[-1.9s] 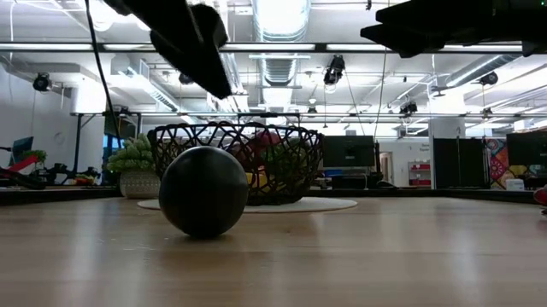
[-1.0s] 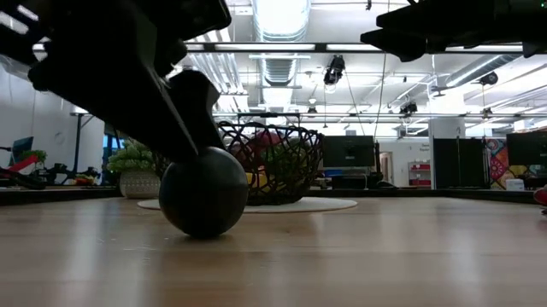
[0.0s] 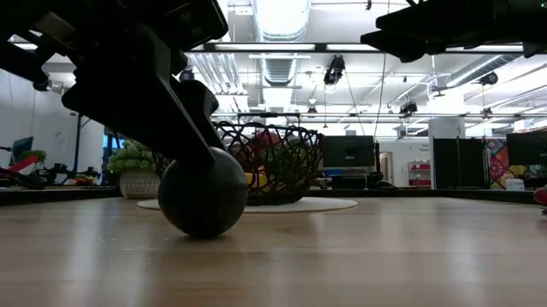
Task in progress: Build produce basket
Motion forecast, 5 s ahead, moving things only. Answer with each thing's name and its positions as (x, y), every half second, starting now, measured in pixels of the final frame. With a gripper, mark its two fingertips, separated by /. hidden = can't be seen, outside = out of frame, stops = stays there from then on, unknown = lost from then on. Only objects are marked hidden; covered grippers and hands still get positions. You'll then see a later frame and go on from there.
dark round plum: (203, 192) (216, 158) (229, 125) (231, 135) (232, 155) stops
robot's left gripper: (232, 169)/(213, 165) (259, 76)/(241, 67) (253, 76)/(250, 82) (230, 127)/(233, 134) (228, 133)/(232, 142) (232, 102)/(238, 110) (250, 31)/(254, 25) (250, 24)/(252, 16) stops
robot's right gripper: (374, 25)/(361, 39) (374, 26)/(361, 40) (374, 26)/(361, 40) (374, 27)/(361, 40) (374, 27)/(361, 40) (383, 35)/(367, 68) (442, 76)/(442, 116) outside outside outside outside

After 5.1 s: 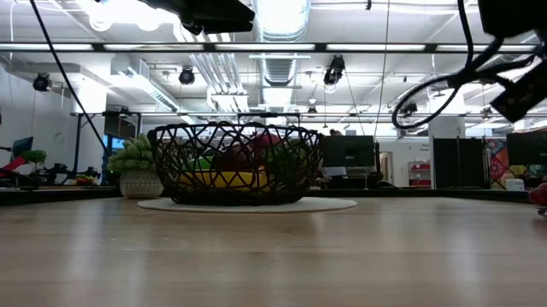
bunch of red grapes: (542, 196) (503, 151) (263, 36) (227, 80) (191, 123) (177, 140) stops
robot's left gripper: (250, 25)/(252, 17) (239, 4)/outside outside outside outside outside (173, 55)/(163, 35) (94, 160)/(91, 161) (131, 149)/(131, 149) (174, 89)/(174, 89) (162, 89)/(162, 89)
robot's right gripper: outside (521, 107)/(521, 107) (281, 15)/(281, 15) (213, 78)/(213, 78) (191, 128)/(191, 128) (210, 116)/(219, 118) (259, 70)/(264, 73) (285, 54)/(288, 57) (289, 53)/(291, 56) (290, 59)/(292, 62) (297, 73)/(299, 75)

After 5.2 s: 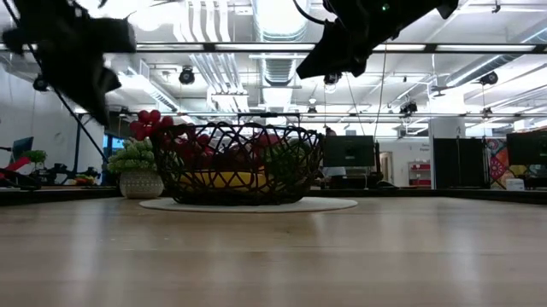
bunch of red grapes: (176, 140) (177, 140) (179, 139) (178, 139) (176, 139) (178, 139) (181, 140) (185, 145) stops
robot's left gripper: (110, 119)/(110, 119) (133, 136)/(133, 136) (163, 107)/(163, 107) (167, 111)/(167, 111) (163, 83)/(163, 83) (117, 125)/(117, 125) (154, 121)/(154, 121) (163, 127)/(163, 127) (182, 109)/(182, 109) (183, 44)/(183, 44) (160, 37)/(160, 37)
robot's right gripper: (298, 74)/(299, 76) (297, 74)/(299, 76) (297, 74)/(299, 76) (298, 73)/(299, 75) (299, 75)/(300, 77) (301, 82)/(303, 84) (301, 82)/(302, 84) (301, 83)/(302, 85) (302, 85)/(303, 86) (327, 84)/(327, 85) (376, 75)/(375, 76)

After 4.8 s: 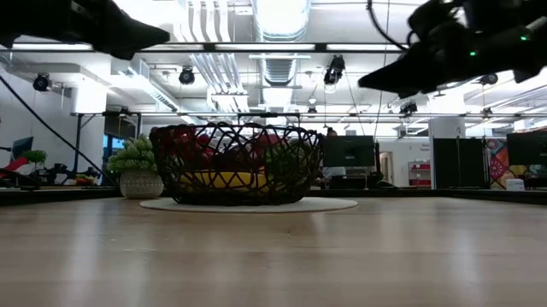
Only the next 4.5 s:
robot's left gripper: (169, 35)/(169, 35) (150, 51)/(150, 51) (137, 50)/(137, 50) (138, 56)/(138, 56) (138, 71)/(138, 71) (140, 74)/(140, 74) (142, 79)/(142, 79) (144, 85)/(144, 85) (145, 89)/(145, 89) (147, 94)/(147, 94)
robot's right gripper: (357, 84)/(356, 85) (397, 64)/(395, 66) (413, 45)/(411, 47) outside (432, 36)/(433, 38) stops

